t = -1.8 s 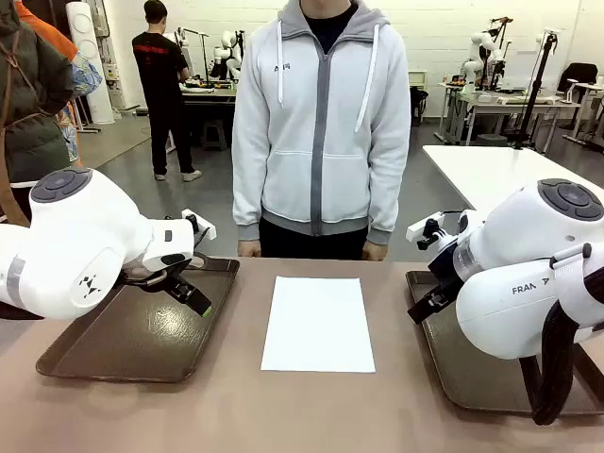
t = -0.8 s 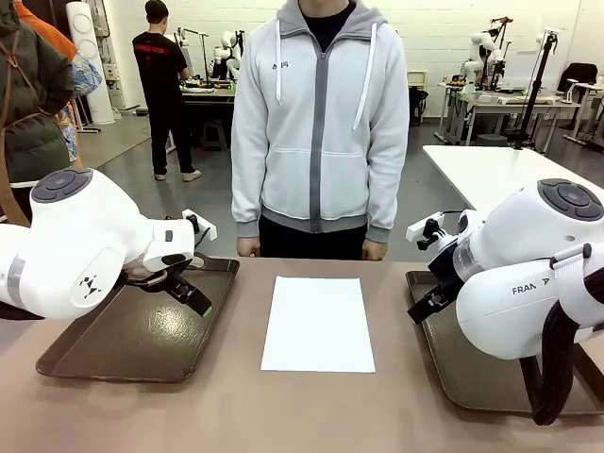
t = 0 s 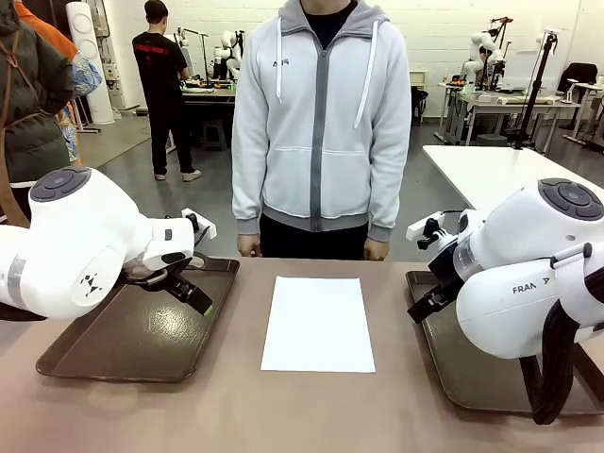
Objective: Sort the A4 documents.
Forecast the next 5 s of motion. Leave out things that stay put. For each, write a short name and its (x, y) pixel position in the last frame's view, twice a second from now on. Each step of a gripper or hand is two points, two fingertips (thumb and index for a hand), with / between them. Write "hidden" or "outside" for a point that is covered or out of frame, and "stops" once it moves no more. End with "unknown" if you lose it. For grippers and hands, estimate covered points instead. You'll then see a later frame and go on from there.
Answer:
white A4 sheet: (318, 324) (318, 324) (318, 324) (318, 324) (318, 324) (318, 324) (318, 324) (318, 324) (318, 323) (318, 322) (313, 308)
hand on the left: (259, 255)/(252, 260) (259, 255)/(252, 260) (259, 256)/(252, 262) (257, 257)/(250, 263) (255, 258)/(248, 264) (256, 258)/(249, 265) (260, 251)/(254, 257) (270, 232)/(265, 238) (277, 240)/(269, 244) (283, 266)/(270, 268) (282, 273)/(268, 275)
hand on the right: (366, 255)/(370, 261) (366, 255)/(370, 261) (365, 256)/(370, 262) (364, 257)/(369, 263) (362, 258)/(367, 264) (363, 259)/(368, 265) (361, 254)/(366, 260) (357, 241)/(361, 246) (354, 243)/(357, 248) (353, 254)/(353, 261) (350, 255)/(348, 265)
robot's left gripper: (207, 312)/(178, 291) (184, 273)/(157, 260) (156, 250)/(134, 235) (124, 230)/(107, 220) (125, 238)/(109, 228) (121, 241)/(103, 232) stops
robot's right gripper: (444, 296)/(412, 317) (471, 253)/(436, 269) (517, 239)/(486, 253) (553, 230)/(522, 239) (538, 236)/(511, 246) (544, 237)/(517, 246) (551, 240)/(523, 249) stops

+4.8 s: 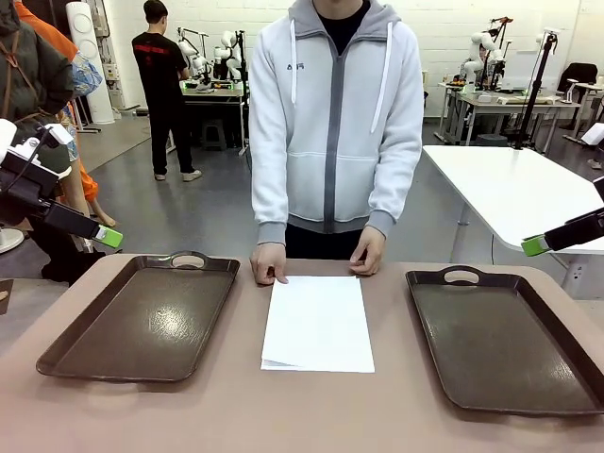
white A4 sheet: (318, 322) (306, 287) (294, 252) (290, 247) (285, 241) (286, 236) (303, 234) (300, 232) stops
hand on the left: (286, 281)/(271, 282) (276, 261)/(264, 263) (265, 241)/(257, 244) (266, 233)/(256, 238) (266, 225)/(256, 231) (269, 219)/(259, 226) (280, 221)/(269, 227) (277, 222)/(266, 227) (274, 222)/(264, 227) stops
hand on the right: (352, 261)/(351, 269) (347, 244)/(344, 259) (342, 227)/(336, 249) (336, 224)/(335, 241) (331, 221)/(333, 233) (329, 218)/(335, 226) (339, 216)/(345, 223) (336, 215)/(342, 222) (334, 215)/(340, 222) (404, 236)/(426, 247) (457, 252)/(492, 266)

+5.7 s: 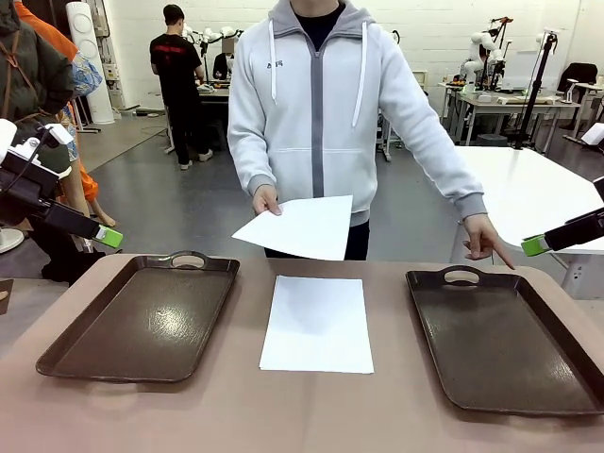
hand on the right: (476, 255)/(513, 269) (479, 259)/(517, 273) (479, 260)/(515, 276) (477, 260)/(511, 275) (475, 259)/(506, 274) (473, 258)/(502, 274) (461, 257)/(489, 273) (453, 257)/(480, 272) (450, 258)/(478, 271) stops
robot's right gripper: (552, 239)/(525, 249) (552, 239)/(525, 249) (548, 244)/(520, 251) (480, 260)/(458, 248) (423, 242)/(408, 214) (388, 242)/(380, 209) (370, 247)/(364, 212) (354, 243)/(348, 208) (341, 242)/(337, 207) (331, 239)/(328, 206) (327, 233)/(325, 215)

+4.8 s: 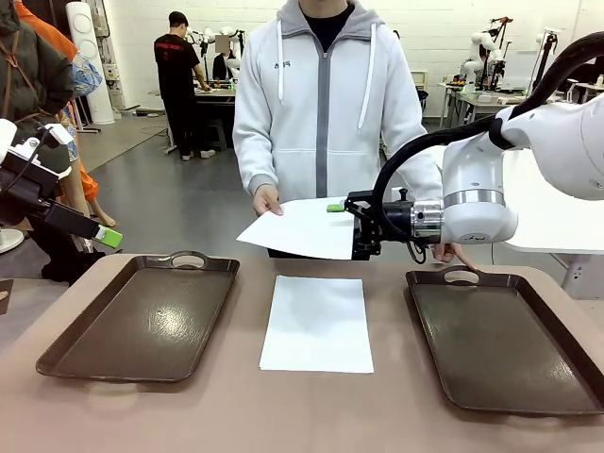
white A4 sheet: (307, 227) (310, 229) (311, 230) (315, 236) (318, 242) (321, 247) (340, 244) (360, 241) (388, 245) (452, 278) (470, 297)
hand on the left: (281, 214)/(271, 220) (282, 215)/(271, 221) (283, 215)/(272, 221) (284, 221)/(276, 227) (286, 226)/(280, 234) (287, 232)/(284, 241) (278, 241)/(274, 248) (269, 249)/(264, 255) (261, 256)/(255, 261) stops
hand on the right: (447, 259)/(477, 271) (447, 259)/(477, 271) (447, 260)/(477, 271) (447, 260)/(476, 271) (447, 260)/(476, 270) (446, 260)/(476, 270) (444, 259)/(476, 270) (441, 259)/(476, 270) (439, 258)/(475, 270) (438, 257)/(472, 268) (433, 256)/(469, 267)
robot's right gripper: (329, 236)/(326, 212) (326, 229)/(325, 221) (327, 226)/(327, 226) (329, 226)/(329, 225) (329, 226)/(329, 225) (329, 226)/(329, 225) (329, 226)/(329, 225) (330, 226)/(330, 226) (398, 214)/(398, 213) (452, 246)/(452, 246) (471, 263)/(471, 263)

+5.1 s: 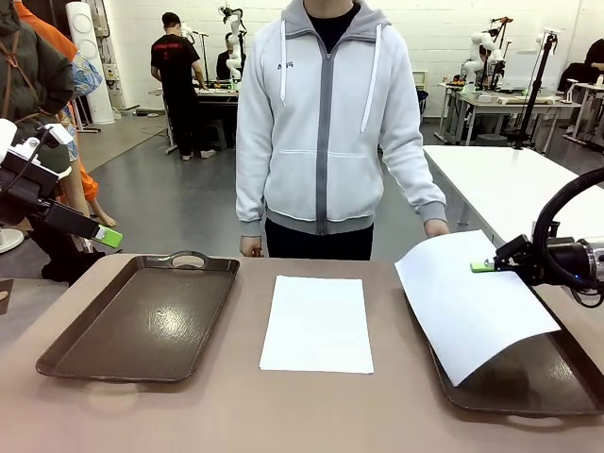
white A4 sheet: (471, 300) (481, 313) (491, 326) (496, 333) (496, 331) (494, 330) (493, 332) (493, 335) stops
hand on the right: (431, 256)/(468, 267) (431, 256)/(468, 267) (430, 256)/(467, 266) (429, 255)/(467, 266) (429, 255)/(467, 266) (432, 251)/(467, 267) (402, 251)/(419, 262) (371, 250)/(372, 257) stops
robot's right gripper: (471, 268)/(471, 268) (479, 279)/(479, 279) (492, 302)/(492, 301) (499, 312)/(499, 312) (498, 311)/(498, 311) (499, 313)/(493, 304) (513, 316)/(497, 293) (535, 319)/(510, 292) stops

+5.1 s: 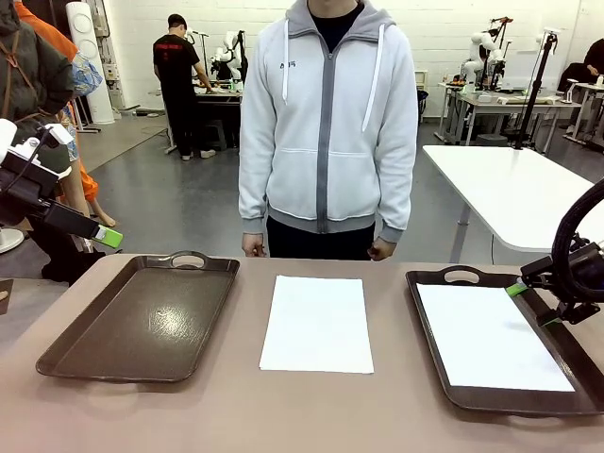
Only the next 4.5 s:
hand on the left: (261, 253)/(257, 259) (261, 253)/(257, 259) (261, 253)/(257, 259) (262, 253)/(257, 259) (263, 253)/(257, 259) (263, 254)/(258, 259) (271, 242)/(269, 248) (278, 240)/(279, 247) (282, 264)/(276, 269) (280, 276)/(272, 280)
hand on the right: (372, 252)/(372, 259) (372, 252)/(372, 259) (372, 252)/(372, 259) (372, 252)/(372, 259) (372, 252)/(372, 259) (372, 252)/(372, 259) (359, 238)/(359, 244) (359, 239)/(361, 244) (358, 258)/(365, 270) (353, 265)/(361, 282)
robot's right gripper: (536, 322)/(509, 295) (536, 322)/(509, 295) (540, 255)/(516, 239) (495, 225)/(483, 228) (508, 236)/(498, 245) (520, 223)/(508, 225) (519, 222)/(507, 222) stops

